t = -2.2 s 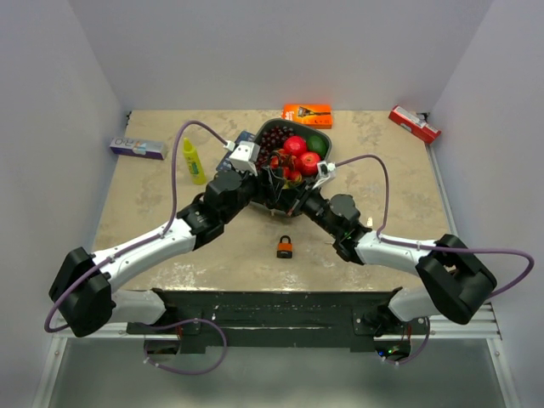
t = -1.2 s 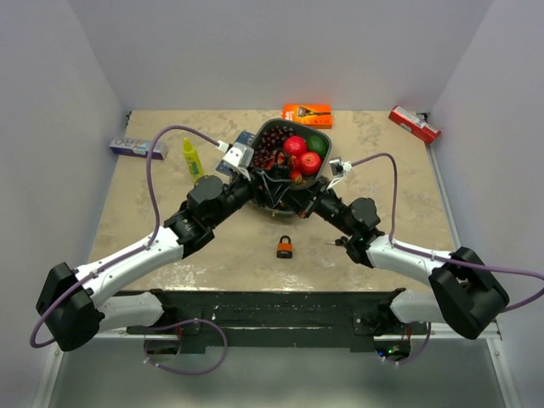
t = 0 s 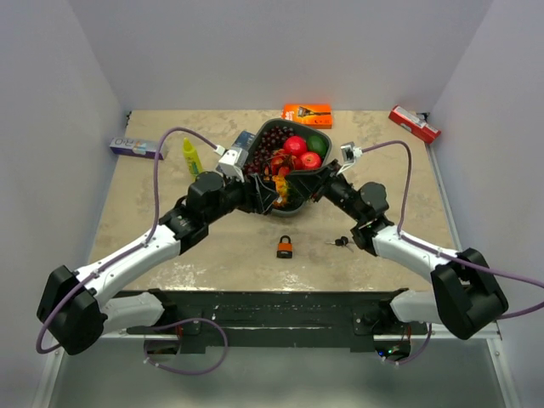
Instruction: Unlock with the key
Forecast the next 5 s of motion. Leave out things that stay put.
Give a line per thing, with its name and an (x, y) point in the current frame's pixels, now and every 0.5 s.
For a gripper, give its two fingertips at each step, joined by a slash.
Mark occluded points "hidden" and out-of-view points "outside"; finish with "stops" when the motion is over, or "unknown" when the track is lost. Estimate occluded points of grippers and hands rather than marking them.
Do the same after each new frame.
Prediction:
black padlock: (266, 184) (269, 204) (274, 232) (275, 240) (274, 240) (273, 241) (270, 236) (262, 223) (250, 241) (223, 287) (223, 287)
larger bunch of black-headed keys: (267, 207) (266, 237) (264, 261) (260, 263) (260, 265) (263, 266) (261, 261) (251, 248) (244, 263) (243, 300) hidden
robot's left gripper: (262, 188)/(277, 192) (261, 200)/(274, 208) (273, 233)/(273, 250) (274, 241)/(271, 257) (274, 241)/(271, 258) (274, 241)/(271, 258) (271, 232)/(273, 248) (259, 222)/(267, 236) (253, 220)/(262, 231) (252, 223)/(253, 224) (218, 220)/(242, 223)
robot's right gripper: (285, 176)/(289, 173) (282, 179)/(291, 168) (272, 206)/(274, 186) (276, 227)/(272, 206) (279, 237)/(274, 218) (277, 233)/(274, 224) (272, 220)/(272, 213) (257, 203)/(263, 199) (262, 192)/(262, 192) (265, 192)/(265, 192) (254, 233)/(265, 224)

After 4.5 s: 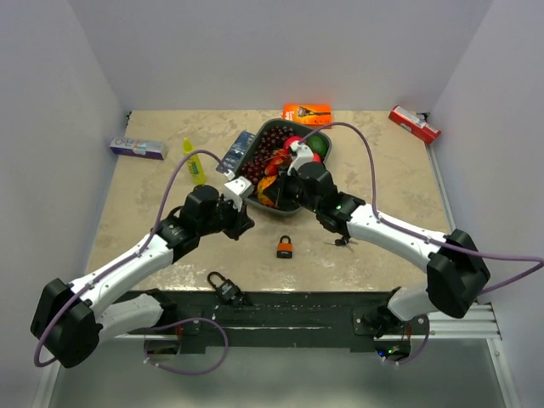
black padlock: (224, 287) (223, 287) (221, 287) hidden hidden hidden hidden (260, 240) (262, 236) (265, 236) (268, 232)
larger bunch of black-headed keys: (243, 300) hidden hidden hidden hidden hidden (260, 292) (279, 261) (282, 254) stops
robot's left gripper: (253, 222)/(253, 223) (221, 221)/(244, 225) (187, 207)/(213, 203) (187, 203)/(212, 201) (188, 201)/(214, 200) (190, 199)/(215, 199) (190, 197)/(215, 198) (211, 186)/(229, 198) (250, 219)/(251, 241) (256, 229)/(256, 235) (257, 227)/(257, 228)
robot's right gripper: (264, 191)/(264, 191) (258, 227)/(269, 219) (223, 304)/(234, 279) (217, 297)/(231, 274) (217, 295)/(230, 274) (223, 292)/(231, 278) (232, 281)/(242, 268) (253, 248)/(258, 240) (260, 246)/(258, 238) (261, 249)/(259, 240) (262, 240)/(266, 230)

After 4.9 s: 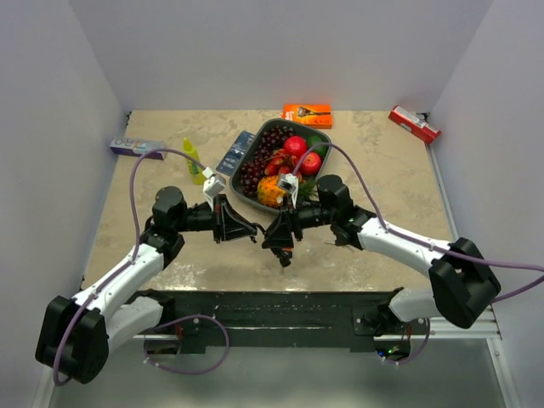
black padlock: (268, 235) (283, 222) (314, 207) (337, 191) (343, 168) (358, 161) (363, 162) hidden (363, 162) stops
larger bunch of black-headed keys: (284, 259) (294, 246) (316, 235) (333, 221) (342, 196) (356, 184) (361, 183) hidden hidden hidden hidden
robot's left gripper: (257, 230)/(257, 231) (268, 214)/(268, 215) (280, 187)/(293, 197) (261, 173)/(282, 185) (243, 166)/(267, 180) (239, 173)/(263, 186) (239, 173)/(264, 187) (233, 173)/(259, 187) (224, 181)/(250, 194) stops
robot's right gripper: (262, 244)/(264, 235) (272, 225)/(283, 218) (311, 206)/(325, 205) (333, 193)/(347, 196) (338, 171)/(352, 172) (356, 162)/(370, 163) (356, 162)/(377, 162) (356, 169)/(381, 170) (331, 219)/(355, 219) (330, 235)/(353, 237) (326, 235)/(347, 239)

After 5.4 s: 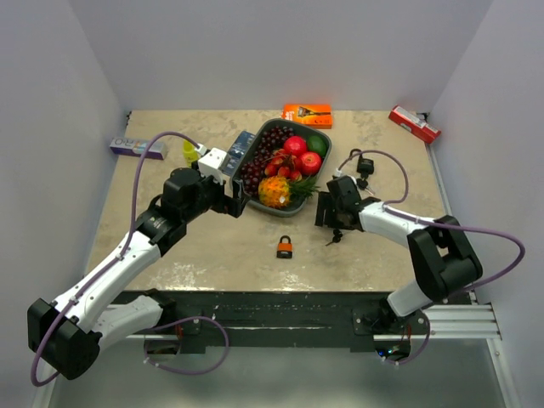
small bunch of black-headed keys: (337, 236) (339, 239) (337, 240) (331, 242) (323, 244) (313, 236) (295, 219) hidden hidden hidden hidden
robot's left gripper: (223, 183)/(249, 196) (223, 184)/(250, 196) (224, 184)/(250, 196) (224, 184)/(250, 197) (226, 185)/(252, 198) (243, 189)/(266, 201) (267, 186)/(285, 191) (268, 189)/(283, 190) (272, 192)/(282, 192) (278, 195)/(283, 196) (278, 195)/(278, 195)
robot's right gripper: (316, 223)/(335, 225) (321, 231)/(342, 230) (327, 234)/(346, 232) (330, 237)/(338, 236) (327, 238)/(327, 238) (315, 225)/(315, 225) (287, 204)/(287, 204) (276, 200)/(276, 200) (274, 202)/(274, 202) (276, 201)/(276, 201) (270, 201)/(273, 200)

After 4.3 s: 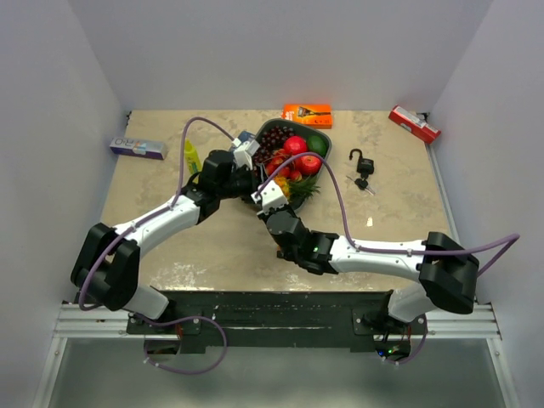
small bunch of black-headed keys: hidden hidden hidden (269, 208) (267, 217) (266, 220) (266, 219) (266, 219) (266, 219) (272, 216) (300, 200)
robot's left gripper: (275, 195)/(283, 195) (280, 196)/(280, 196) (269, 188)/(269, 188) (270, 189)/(270, 189) (268, 198)/(268, 198) (269, 199)/(269, 199) (269, 200)/(269, 200) (269, 202)/(269, 202) (269, 197)/(270, 206) (258, 183)/(265, 200) (262, 212)/(280, 224)
robot's right gripper: (274, 201)/(274, 201) (275, 201)/(275, 201) (252, 215)/(272, 201) (267, 196)/(280, 181) (265, 218)/(269, 209) (263, 219)/(265, 213) (264, 220)/(268, 209) (264, 214)/(265, 211) (265, 212)/(265, 212) (271, 205)/(271, 205) (305, 185)/(305, 185)

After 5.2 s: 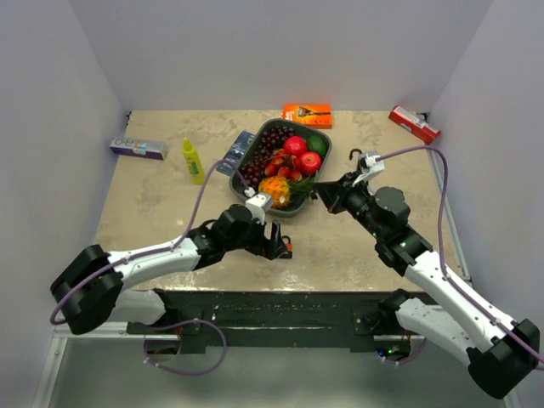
small bunch of black-headed keys: (314, 192) (327, 196) (332, 197) (334, 198) (329, 202) (317, 206) (271, 237) (255, 224) (257, 217) (257, 214) (257, 212)
robot's left gripper: (265, 238)/(286, 247) (274, 246)/(298, 255) (281, 246)/(303, 255) (281, 248)/(294, 254) (284, 245)/(297, 249) (268, 190)/(281, 190) (249, 189)/(263, 189) (249, 189)/(262, 189) (250, 188)/(263, 188) stops
robot's right gripper: (315, 184)/(315, 184) (329, 188)/(329, 188) (337, 190)/(337, 190) (337, 191)/(337, 191) (336, 193)/(336, 193) (319, 200)/(319, 200) (272, 230)/(272, 230) (255, 219)/(255, 219) (257, 212)/(257, 212) (257, 208)/(257, 208) (257, 205)/(257, 205)

